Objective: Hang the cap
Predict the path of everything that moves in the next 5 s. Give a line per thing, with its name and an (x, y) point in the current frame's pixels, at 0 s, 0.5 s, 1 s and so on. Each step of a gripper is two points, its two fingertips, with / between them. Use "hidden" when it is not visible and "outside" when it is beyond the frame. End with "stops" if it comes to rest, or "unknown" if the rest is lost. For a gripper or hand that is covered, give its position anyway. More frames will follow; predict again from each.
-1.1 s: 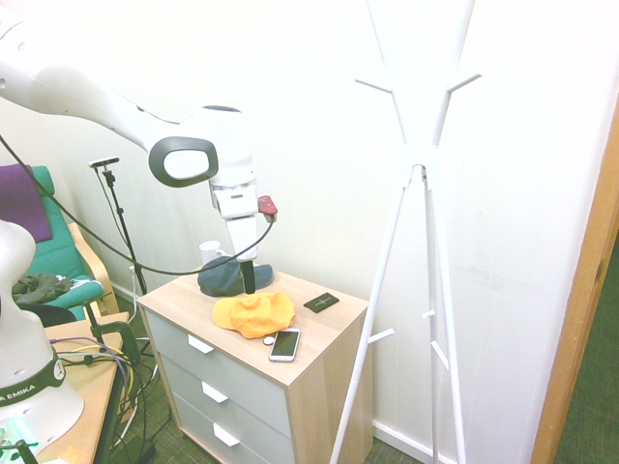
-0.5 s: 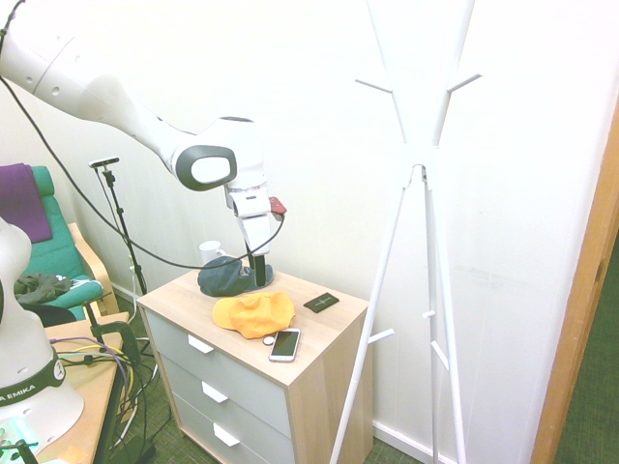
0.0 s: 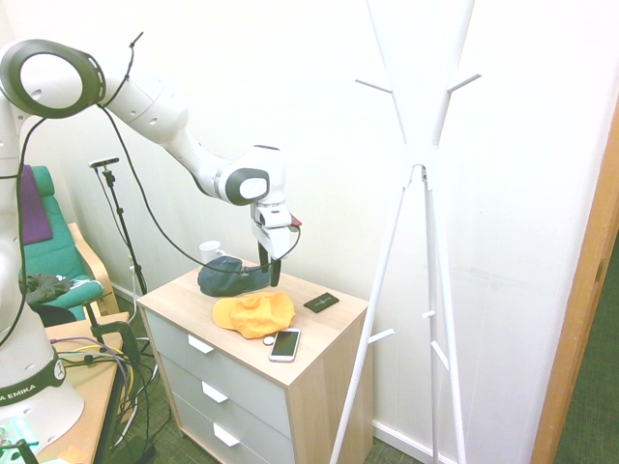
yellow baseball cap: (255, 314) (255, 314) (255, 314) (255, 314) (256, 317) (258, 317) (284, 290) (301, 245) (318, 200) (323, 155) (327, 110)
gripper: (274, 280)/(265, 268) (265, 294)/(255, 283) (276, 304)/(265, 293) (279, 300)/(270, 291) (276, 300)/(271, 295) (276, 298)/(276, 298) (282, 262)/(282, 262) (293, 225)/(292, 225) (310, 156)/(310, 157) (310, 85)/(310, 85) (303, 25)/(303, 25)

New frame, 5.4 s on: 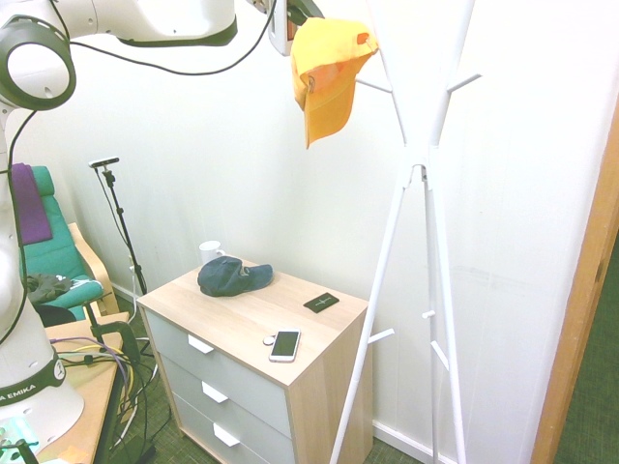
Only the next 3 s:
yellow baseball cap: (331, 74) (339, 104) (348, 133) (349, 139) (356, 146) (368, 155) (367, 155)
gripper: (321, 21)/(321, 21) (342, 63)/(342, 63) (331, 95)/(331, 95) (332, 95)/(331, 102) (335, 91)/(332, 109) (338, 84)/(332, 118) (316, 131)/(305, 145)

